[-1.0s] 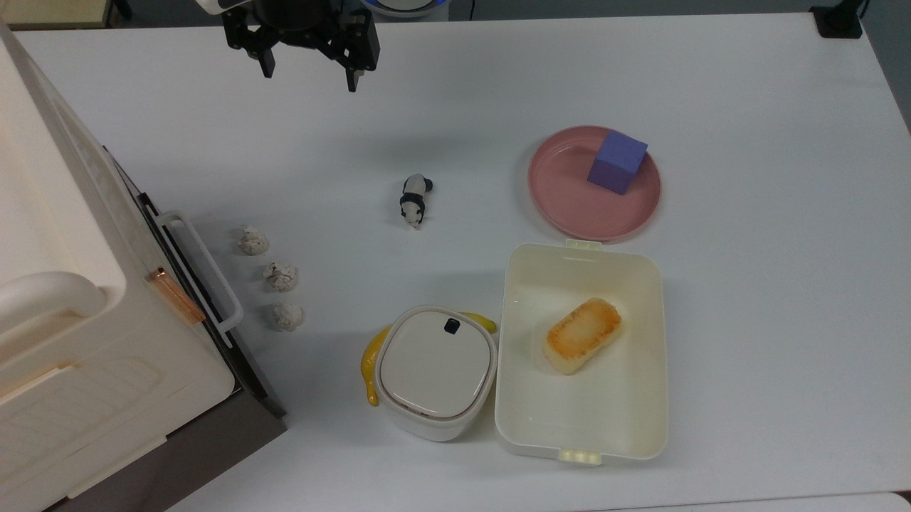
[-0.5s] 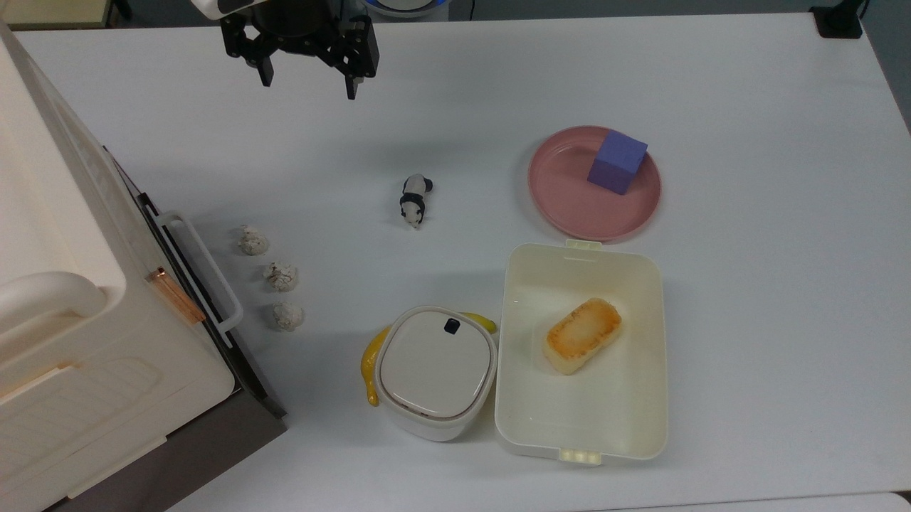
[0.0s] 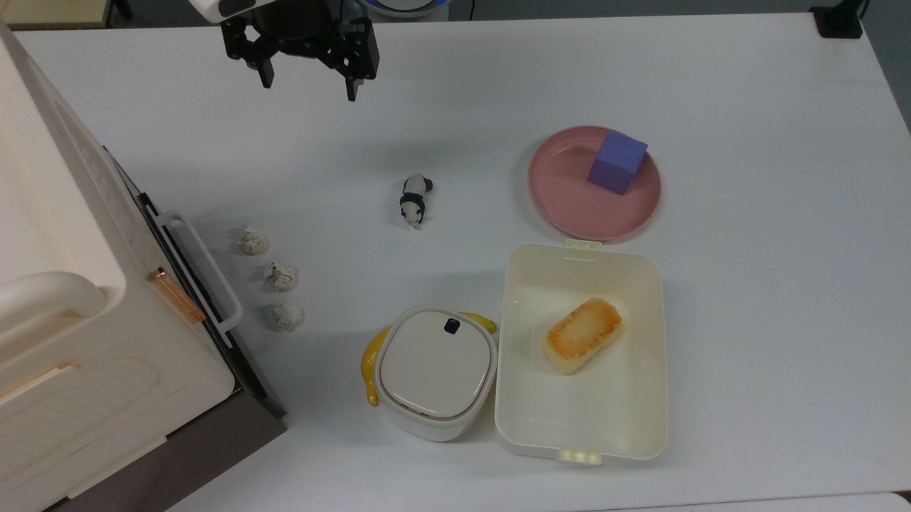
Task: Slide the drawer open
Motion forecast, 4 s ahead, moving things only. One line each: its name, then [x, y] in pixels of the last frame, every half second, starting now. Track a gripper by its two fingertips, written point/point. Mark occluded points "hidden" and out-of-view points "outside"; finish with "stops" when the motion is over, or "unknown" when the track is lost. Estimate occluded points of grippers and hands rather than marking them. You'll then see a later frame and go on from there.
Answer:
brown drawer with white handle: [114, 317] [114, 317] [114, 317] [114, 317] [114, 317] [122, 313] [149, 300] [171, 288] [177, 284]
black two-finger gripper: [266, 87]/[352, 101] [272, 120]/[356, 132] [258, 158]/[344, 157] [218, 213]/[299, 209] [194, 262]/[261, 260] [205, 271]/[245, 270] [255, 258]/[280, 256] [321, 213]/[354, 208] [327, 132]/[397, 137]

